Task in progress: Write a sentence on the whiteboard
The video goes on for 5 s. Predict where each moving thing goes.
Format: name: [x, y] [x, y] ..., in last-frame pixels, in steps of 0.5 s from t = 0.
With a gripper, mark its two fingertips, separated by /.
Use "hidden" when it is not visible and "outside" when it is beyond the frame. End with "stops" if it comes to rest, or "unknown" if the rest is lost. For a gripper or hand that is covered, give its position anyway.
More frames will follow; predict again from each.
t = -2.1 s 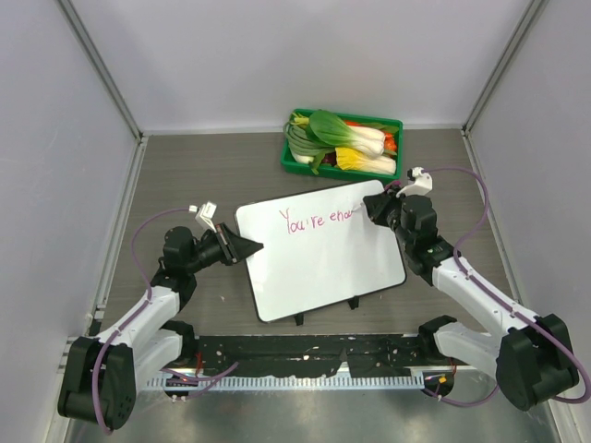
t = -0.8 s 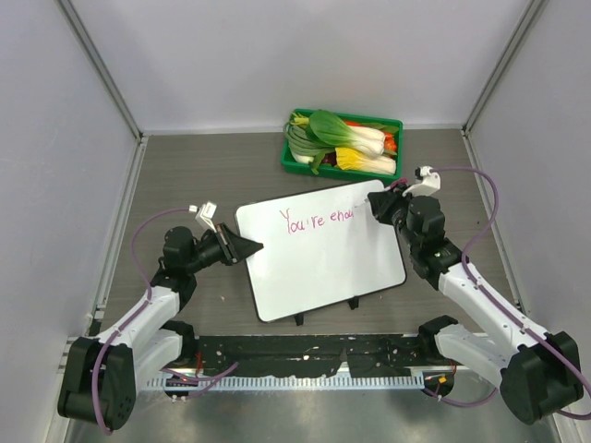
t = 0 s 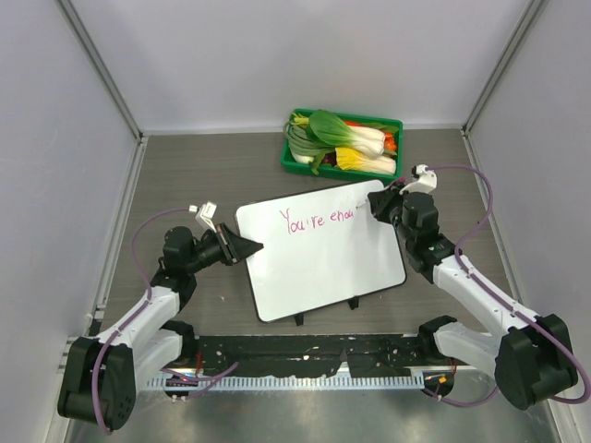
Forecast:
robot's right gripper: [372, 195]/[375, 196] [371, 200]/[374, 201] [373, 202]/[376, 203] [372, 197]/[375, 198] [373, 200]/[376, 200] [373, 207]/[376, 207] [369, 209]/[372, 209] [373, 198]/[375, 199] [379, 189]/[381, 190] stops

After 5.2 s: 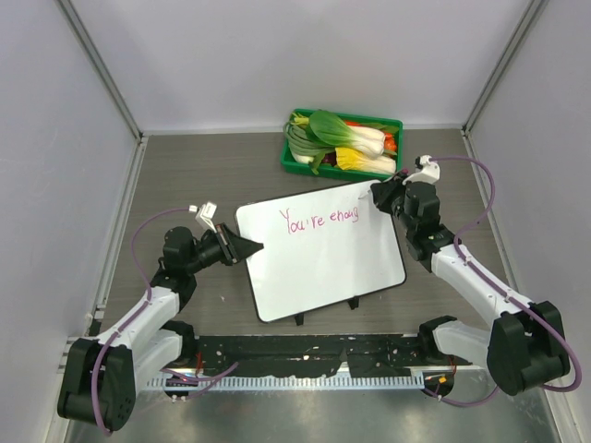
white marker with magenta cap: [382, 185] [384, 190] [385, 199] [385, 196] [385, 193] [387, 196] [389, 200] [391, 200] [392, 198] [392, 198] [391, 203]
robot's right gripper: [375, 186]/[378, 187] [377, 193]/[380, 194] [377, 201]/[379, 202] [377, 197]/[380, 198] [378, 194]/[381, 195] [380, 196]/[382, 197] [381, 203]/[384, 204] [386, 197]/[389, 198] [386, 198]/[389, 199] [384, 199]/[387, 200] [381, 207]/[384, 207]

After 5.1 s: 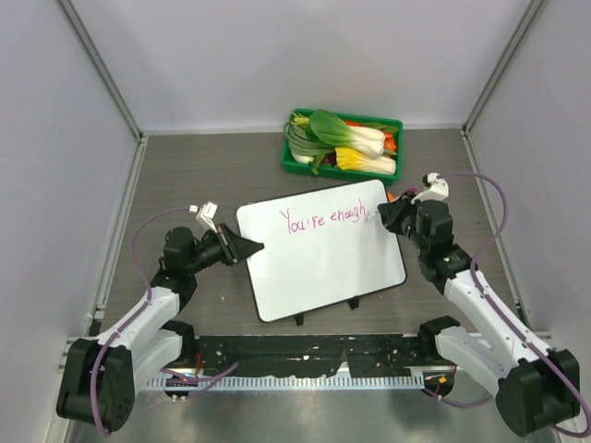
white marker with magenta cap: [391, 204] [396, 196] [390, 205] [382, 209] [364, 217] [341, 221] [341, 219] [337, 220] [324, 226] [318, 232] [315, 234]
robot's right gripper: [382, 206]/[385, 207] [385, 197]/[388, 197] [380, 206]/[382, 207] [377, 210]/[380, 211] [356, 220]/[358, 220] [330, 224]/[333, 224] [332, 222]/[335, 222] [331, 221]/[334, 220] [314, 229]/[317, 228] [309, 236]/[311, 236] [306, 237]/[309, 236]

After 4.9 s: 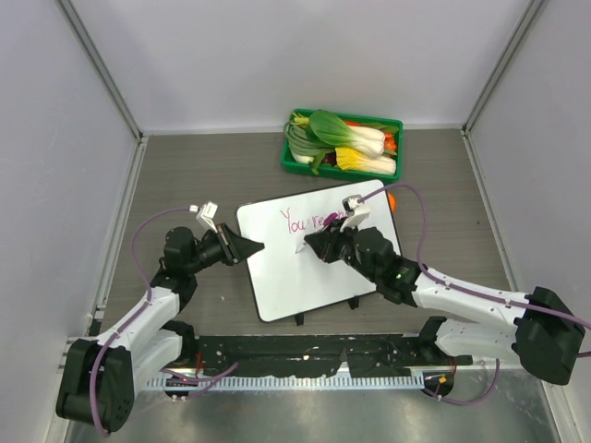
white marker with magenta cap: [316, 234] [313, 234] [311, 237] [313, 238] [314, 235] [316, 234] [316, 234] [317, 230] [317, 226] [318, 221] [319, 219]
robot's right gripper: [307, 237]/[310, 236] [303, 239]/[306, 238] [303, 242]/[305, 241] [305, 242]/[307, 241] [308, 238]/[310, 238] [308, 237]/[311, 236] [308, 237]/[311, 236] [308, 239]/[311, 238] [309, 241]/[312, 241] [308, 227]/[311, 226] [311, 223]/[314, 222]

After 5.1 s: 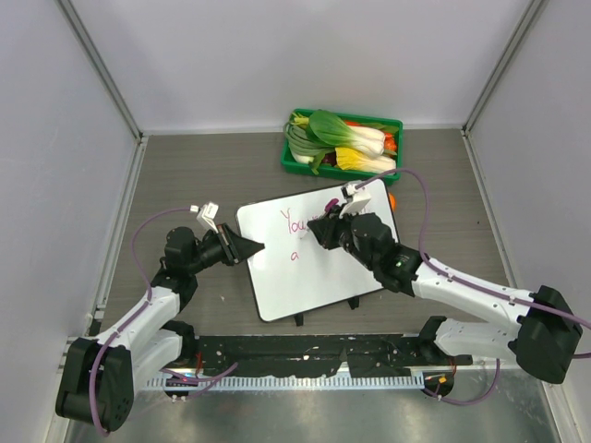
white marker with magenta cap: [319, 219] [319, 222] [319, 228] [321, 235] [322, 233] [323, 232] [324, 230] [325, 229] [327, 234] [329, 232] [330, 228]
robot's right gripper: [311, 223]/[314, 222] [311, 227]/[314, 226] [311, 232]/[314, 231] [313, 239]/[316, 238] [314, 240]/[317, 239] [316, 239]/[319, 238] [317, 232]/[319, 232] [317, 233]/[319, 232] [319, 238]/[321, 238] [320, 235]/[323, 235] [322, 231]/[324, 231]

